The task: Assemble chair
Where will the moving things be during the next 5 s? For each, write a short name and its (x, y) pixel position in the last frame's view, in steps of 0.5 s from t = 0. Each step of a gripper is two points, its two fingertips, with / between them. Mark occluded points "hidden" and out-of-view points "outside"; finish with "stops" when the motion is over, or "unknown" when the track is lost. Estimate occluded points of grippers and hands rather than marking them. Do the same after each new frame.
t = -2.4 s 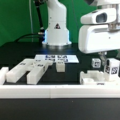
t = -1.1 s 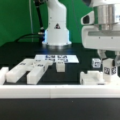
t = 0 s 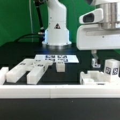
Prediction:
gripper: (101, 64)/outside (101, 65)/outside (102, 66)/outside (107, 65)/(116, 64) (106, 65)/(116, 65) (107, 65)/(116, 66) (109, 64)/(116, 66) (106, 64)/outside (104, 64)/outside (103, 65)/outside (103, 66)/outside

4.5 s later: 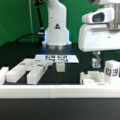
gripper: (103, 65)/outside (103, 66)/outside (108, 65)/(116, 64) (107, 64)/(117, 64) (109, 64)/(118, 65) (109, 63)/(119, 65) (103, 63)/outside (102, 65)/outside (102, 68)/outside (104, 68)/(117, 66) (107, 68)/(115, 67)

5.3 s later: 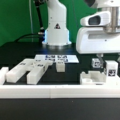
white chair leg with tags: (111, 72) (105, 72) (100, 73) stops
white chair seat: (99, 80) (94, 79) (90, 79) stops
gripper: (106, 67)/(116, 67) (100, 67)/(110, 68) (95, 64)/(114, 66) (91, 50)/(113, 51) (89, 52)/(111, 52) (65, 52)/(85, 52) (61, 53)/(81, 53) (53, 57)/(71, 57) (51, 58)/(69, 57) (52, 59)/(70, 57) (49, 59)/(67, 60)

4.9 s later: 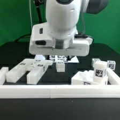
white chair leg with tags: (60, 66) (60, 66) (60, 66) (60, 66) (60, 66) (60, 65) (61, 63) (62, 61) (63, 57) (66, 53) (69, 53)
gripper: (49, 59)/(67, 59) (50, 60)/(67, 59) (50, 61)/(68, 61) (52, 64)/(69, 64) (52, 67)/(69, 67) (56, 67)/(64, 67) (56, 67)/(63, 67) (58, 56)/(66, 56) (58, 57)/(66, 57) (62, 50)/(71, 50) (62, 52)/(72, 52)

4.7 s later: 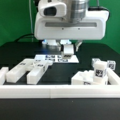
white chair leg with tags: (68, 52) (70, 54) (73, 55) (76, 56) (80, 58) (81, 61) (81, 64) (81, 66) (81, 67) (81, 68) (80, 69)
gripper: (63, 51)/(72, 51) (64, 51)/(74, 51) (68, 48)/(78, 49) (76, 52)/(86, 52) (77, 52)/(87, 52) (76, 53)/(85, 53) (77, 58)/(86, 58) (77, 61)/(87, 61) (77, 61)/(86, 61) (73, 61)/(90, 62) (70, 61)/(91, 62)

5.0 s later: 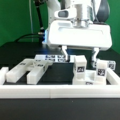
white chair leg with tags: (101, 71) (101, 71) (101, 71) (101, 71) (101, 71) (102, 71) (102, 71) (102, 71) (104, 71) (107, 71) (111, 72)
white chair seat: (89, 79) (89, 79) (89, 79) (89, 79) (89, 79) (90, 79) (90, 78) (90, 78) (92, 79) (95, 79) (99, 80)
white chair leg with tags: (80, 69) (80, 69) (80, 69) (80, 69) (80, 69) (80, 69) (79, 68) (79, 68) (81, 69) (84, 69) (88, 69)
gripper: (70, 61)/(91, 62) (68, 54)/(89, 56) (71, 57)/(91, 57) (73, 58)/(93, 56) (69, 60)/(90, 59) (69, 61)/(90, 59) (75, 61)/(84, 60) (74, 60)/(84, 60) (78, 60)/(87, 61) (82, 60)/(90, 61) (89, 60)/(94, 62)

